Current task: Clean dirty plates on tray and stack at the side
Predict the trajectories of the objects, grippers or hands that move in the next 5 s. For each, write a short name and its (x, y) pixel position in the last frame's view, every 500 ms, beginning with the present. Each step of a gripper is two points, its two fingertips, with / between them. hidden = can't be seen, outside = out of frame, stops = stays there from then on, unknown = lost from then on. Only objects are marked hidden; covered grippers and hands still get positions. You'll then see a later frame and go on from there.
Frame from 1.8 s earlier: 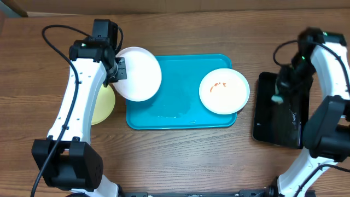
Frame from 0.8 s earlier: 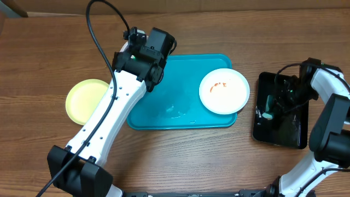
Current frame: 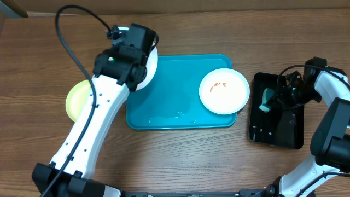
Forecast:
pale pink plate: (136, 65) (124, 75) (91, 79) (85, 96) (83, 106) (90, 102) stops
green sponge: (267, 100) (263, 107) (272, 100) (272, 104) (272, 107) stops
black water tray: (277, 111) (275, 116) stops
robot's left gripper: (112, 64)/(112, 64) (99, 77)/(99, 77) (65, 89)/(65, 89) (61, 105)/(61, 105) (50, 115)/(70, 103) (70, 111)/(88, 98) (80, 108)/(97, 95) (80, 107)/(97, 94) stops
robot's right gripper: (268, 105)/(268, 105) (265, 113)/(265, 114) (274, 106)/(274, 106) (274, 111)/(274, 111) (274, 111)/(274, 111) (264, 104)/(284, 118) (265, 98)/(285, 112) (269, 86)/(288, 99) stops

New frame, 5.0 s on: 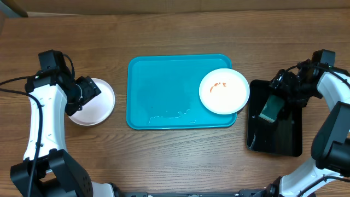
robot's left gripper: (80, 106)/(97, 92) (80, 106)/(97, 93) (80, 106)/(97, 93) (80, 106)/(97, 92) (81, 105)/(99, 92) (134, 79)/(156, 78) (177, 74)/(199, 80) (187, 79)/(207, 82) (190, 85)/(206, 86) (198, 92)/(206, 92) (198, 95)/(206, 96)
robot's right gripper: (269, 86)/(288, 99) (269, 84)/(289, 97) (269, 84)/(288, 97) (278, 78)/(304, 93) (266, 96)/(286, 110) (266, 106)/(280, 116) (268, 109)/(276, 115) (271, 114)/(272, 115) stops

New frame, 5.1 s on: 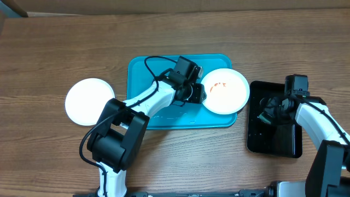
white plate: (224, 91) (225, 105) (211, 101) (202, 99) (194, 97) (193, 97) (193, 98) (190, 101) (190, 101) (191, 104) (182, 103)
green sponge: (269, 112) (269, 112) (269, 114) (271, 112) (274, 111) (274, 109) (274, 110) (274, 111) (274, 111) (274, 111) (270, 103)
black water tray: (275, 119) (275, 119) (275, 121) (275, 124) (275, 126) stops
robot's left gripper: (199, 97)/(206, 97) (201, 98)/(201, 98) (185, 99)/(185, 99) (169, 87)/(170, 87) (163, 100)/(170, 100) (174, 107)/(181, 106) (179, 112)/(184, 111) (173, 112)/(182, 111) (167, 117)/(175, 115) (168, 113)/(169, 113) (159, 109)/(159, 109)
robot's right gripper: (272, 116)/(272, 116) (272, 116)/(272, 116) (271, 118)/(271, 118) (271, 121)/(271, 121) (276, 115)/(276, 115) (278, 110)/(278, 110) (278, 112)/(278, 112) (278, 112)/(278, 112) (278, 112)/(278, 112) (278, 112)/(278, 113) (272, 105)/(272, 105)

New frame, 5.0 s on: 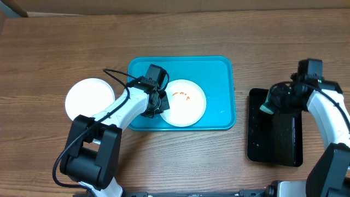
white plate: (182, 103) (183, 104) (183, 104) (183, 105) (183, 105) (186, 105) (190, 106) (193, 108) (200, 116) stops
green sponge: (270, 103) (264, 107) (261, 102) (262, 111) (266, 119) (276, 115) (269, 107) (240, 94) (210, 92) (199, 103) (194, 108)
black water tray: (275, 127) (273, 127) (268, 127) (266, 127) (270, 132) stops
robot's left gripper: (159, 109)/(159, 109) (159, 109)/(160, 109) (159, 110)/(159, 110) (159, 110)/(159, 110) (159, 110)/(159, 110) (161, 108)/(161, 108) (166, 106)/(166, 106) (170, 106)/(170, 106) (178, 111)/(178, 111) stops
robot's right gripper: (272, 105)/(272, 105) (264, 113)/(264, 113) (259, 105)/(259, 105) (262, 115)/(262, 115) (267, 126)/(267, 126) (277, 118)/(277, 118) (275, 110)/(275, 110) (242, 96)/(242, 96) (212, 97)/(212, 97) (200, 110)/(200, 110) (197, 113)/(197, 113)

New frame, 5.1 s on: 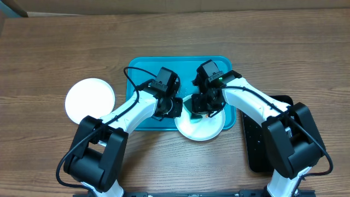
green sponge: (194, 108) (206, 111) (214, 114) (214, 104) (214, 103) (213, 104) (212, 105) (219, 97) (231, 105) (248, 105) (260, 110)
robot's right gripper: (198, 113)/(198, 113) (210, 115)/(210, 115) (217, 119)/(217, 119) (217, 110)/(217, 110) (218, 102)/(218, 102) (218, 111)/(218, 111) (215, 113)/(215, 113) (219, 97)/(219, 97) (233, 107)/(235, 107) (252, 104)/(252, 104) (263, 113)/(263, 113)

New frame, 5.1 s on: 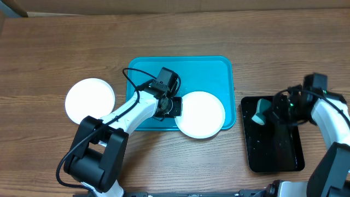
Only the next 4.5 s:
green sponge: (262, 112) (261, 110) (259, 112) (257, 115) (258, 112) (261, 116) (263, 111) (266, 112) (269, 113) (276, 112)
robot's right gripper: (264, 115)/(264, 115) (260, 118)/(260, 119) (258, 113)/(258, 113) (258, 123)/(258, 123) (258, 111)/(258, 112) (262, 123)/(262, 123) (265, 105)/(265, 105) (266, 121)/(266, 121) (265, 122)/(265, 122) (279, 116)/(279, 116)

